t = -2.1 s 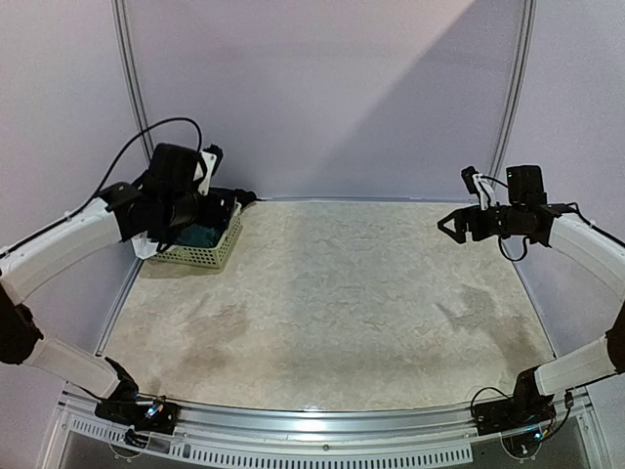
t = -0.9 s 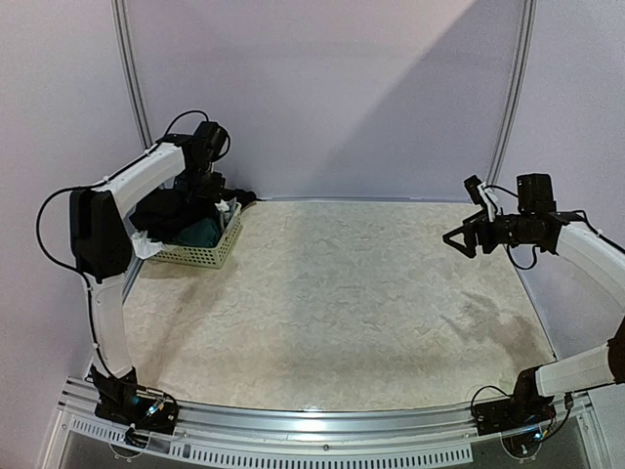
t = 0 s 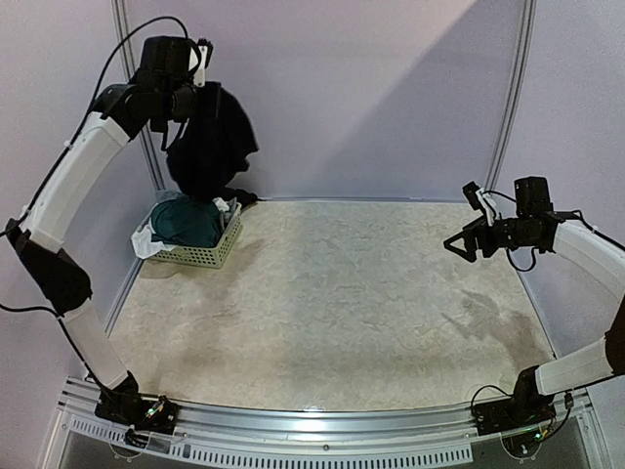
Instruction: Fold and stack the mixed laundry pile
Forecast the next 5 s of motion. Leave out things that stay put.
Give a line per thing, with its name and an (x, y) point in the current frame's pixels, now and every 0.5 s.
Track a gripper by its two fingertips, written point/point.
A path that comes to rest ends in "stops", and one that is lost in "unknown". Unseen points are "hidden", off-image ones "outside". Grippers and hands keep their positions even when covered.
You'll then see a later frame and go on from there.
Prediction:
black drawstring pants: (210, 147) (329, 149) (319, 250) (262, 298) (263, 325) (287, 324) (337, 324) (337, 324) (337, 324) (337, 323) (341, 314)
robot's left gripper: (210, 98)/(210, 98) (298, 62)/(298, 62) (300, 165)/(300, 165) (173, 240)/(191, 252) (170, 240)/(206, 255) (208, 261)/(241, 272) (215, 269)/(246, 282) (211, 278)/(243, 281) (226, 294)/(250, 296) (237, 298)/(246, 299) (250, 289)/(250, 289)
robot's right gripper: (445, 244)/(464, 231) (448, 243)/(467, 231) (453, 242)/(471, 231) (414, 225)/(429, 218) (354, 242)/(369, 232) (406, 273)/(407, 272) (470, 277)/(485, 271) (435, 258)/(447, 253) (420, 266)/(429, 262) (423, 265)/(433, 260) (439, 243)/(439, 243)

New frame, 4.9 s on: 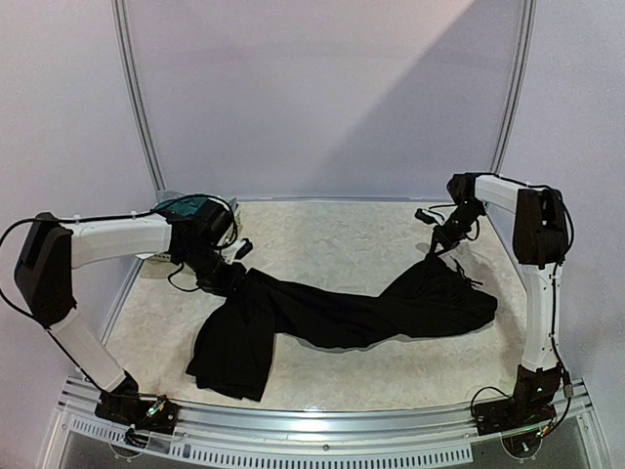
black drawstring pants: (338, 320) (351, 296) (344, 325) (353, 324) (358, 321) (367, 313) (380, 303) (381, 301) (383, 288) (376, 282) (398, 327)
robot's left gripper: (245, 298)/(245, 298) (259, 315)/(259, 315) (250, 335)/(263, 351) (233, 313)/(259, 318) (256, 352)/(276, 363) (284, 294)/(284, 294) (256, 300)/(280, 320) (278, 359)/(292, 376) (287, 240)/(287, 240) (317, 339)/(317, 339) (294, 300)/(313, 327)
robot's right gripper: (432, 256)/(432, 255) (467, 201)/(467, 201) (474, 210)/(474, 210) (489, 195)/(489, 195) (493, 198)/(493, 198) (491, 187)/(491, 187) (491, 170)/(492, 170) (488, 181)/(488, 181) (487, 169)/(487, 170) (503, 156)/(503, 156) (504, 167)/(504, 167)

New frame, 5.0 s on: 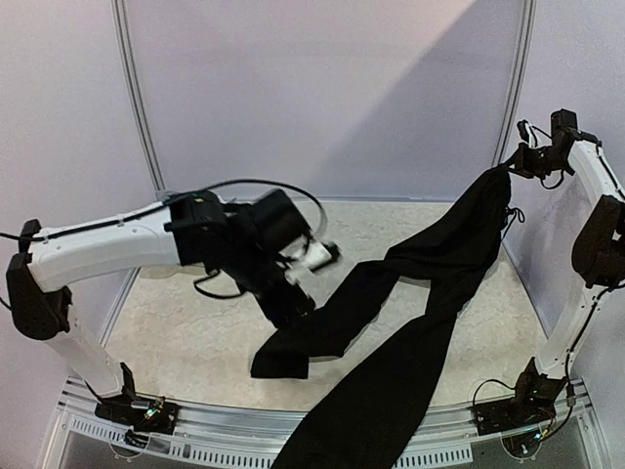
black drawstring pants: (398, 327) (398, 329) (400, 326) (407, 287) (401, 314) (398, 322) (398, 323) (398, 324) (399, 305) (400, 283) (402, 271)
robot's left gripper: (294, 300)/(313, 327) (250, 335)/(278, 342) (290, 312)/(290, 312) (225, 181)/(225, 181) (237, 286)/(236, 308) (201, 253)/(231, 279) (187, 312)/(214, 308) (206, 317)/(221, 315) (219, 313)/(219, 313) (185, 202)/(185, 202) (162, 201)/(162, 201)
robot's right gripper: (504, 167)/(504, 167) (499, 177)/(500, 177) (497, 178)/(498, 178) (514, 151)/(514, 151) (524, 183)/(524, 183) (524, 183)/(525, 183) (521, 190)/(522, 190) (519, 192)/(520, 192) (518, 192)/(519, 192) (527, 153)/(527, 153) (532, 135)/(533, 135)

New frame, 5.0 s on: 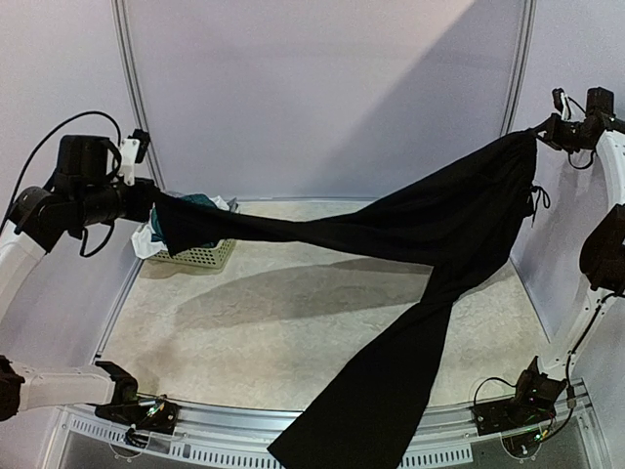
black drawstring pants: (402, 269) (390, 304) (386, 318) (385, 316) (383, 294) (389, 246) (388, 213) (384, 183) (379, 166) (388, 241) (379, 174)
robot's left gripper: (159, 193)/(159, 193) (189, 279)/(205, 284) (198, 298)/(219, 297) (208, 311)/(218, 311) (203, 237)/(203, 237) (157, 171)/(157, 171) (108, 122)/(108, 122) (70, 67)/(70, 67) (41, 52)/(41, 52) (125, 181)/(125, 181) (115, 103)/(115, 103)
robot's right gripper: (533, 132)/(533, 132) (527, 164)/(527, 164) (524, 170)/(524, 170) (523, 170)/(523, 170) (528, 154)/(529, 154) (541, 119)/(541, 119) (567, 72)/(567, 72) (584, 34)/(585, 34) (595, 5)/(595, 5) (555, 106)/(555, 106) (544, 57)/(544, 57)

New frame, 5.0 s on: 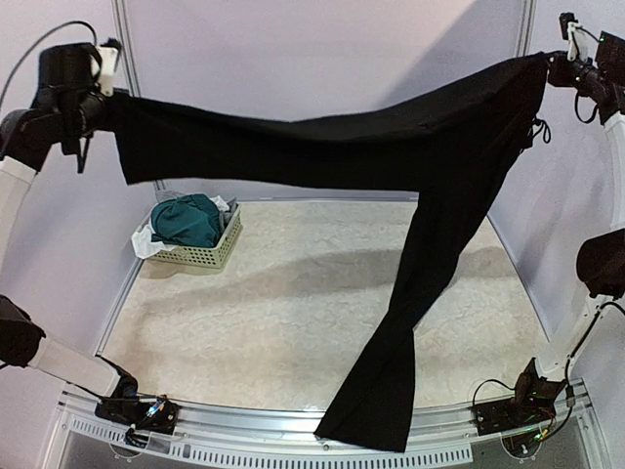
black drawstring pants: (379, 173) (353, 162) (345, 148) (343, 148) (369, 174) (334, 152) (341, 156) (350, 178) (333, 189) (343, 208) (383, 290)
robot's left gripper: (115, 103)/(115, 103) (36, 75)/(36, 75) (91, 135)/(91, 135) outside (105, 124)/(105, 124) outside outside (6, 103)/(6, 103) outside (106, 112)/(106, 112) (169, 231)/(169, 231)
robot's right gripper: (544, 57)/(544, 57) (573, 23)/(574, 23) (543, 81)/(543, 81) outside (532, 92)/(533, 92) (485, 8)/(485, 8) outside (494, 25)/(495, 24) outside (486, 45)/(486, 45) (498, 207)/(498, 207)

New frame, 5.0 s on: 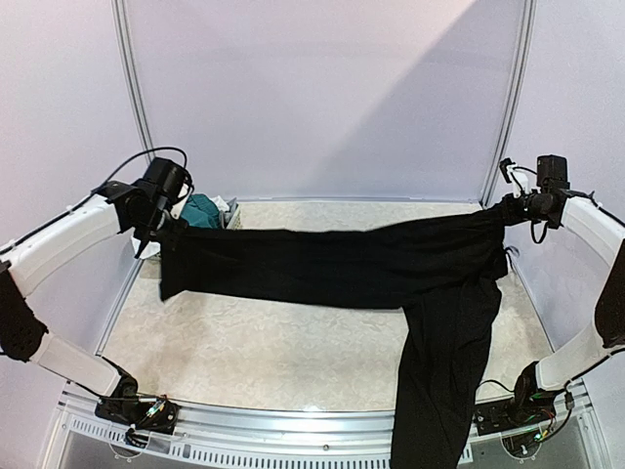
black drawstring pants: (384, 290) (392, 297) (393, 301) (391, 308) stops
robot's left gripper: (169, 231)/(169, 231) (180, 251)/(180, 251) (173, 238)/(173, 238) (149, 240)/(149, 240) (175, 278)/(175, 278) (175, 283)/(175, 283) (168, 259)/(186, 262) (291, 320)/(307, 341) outside outside outside
robot's right gripper: (498, 207)/(498, 207) (511, 211)/(512, 211) (536, 205)/(537, 205) (550, 180)/(550, 180) (516, 212)/(517, 212) (495, 204)/(495, 204) (479, 203)/(496, 203) (507, 226)/(525, 220) (513, 252)/(532, 246) (515, 249)/(534, 244) (519, 245)/(538, 240)

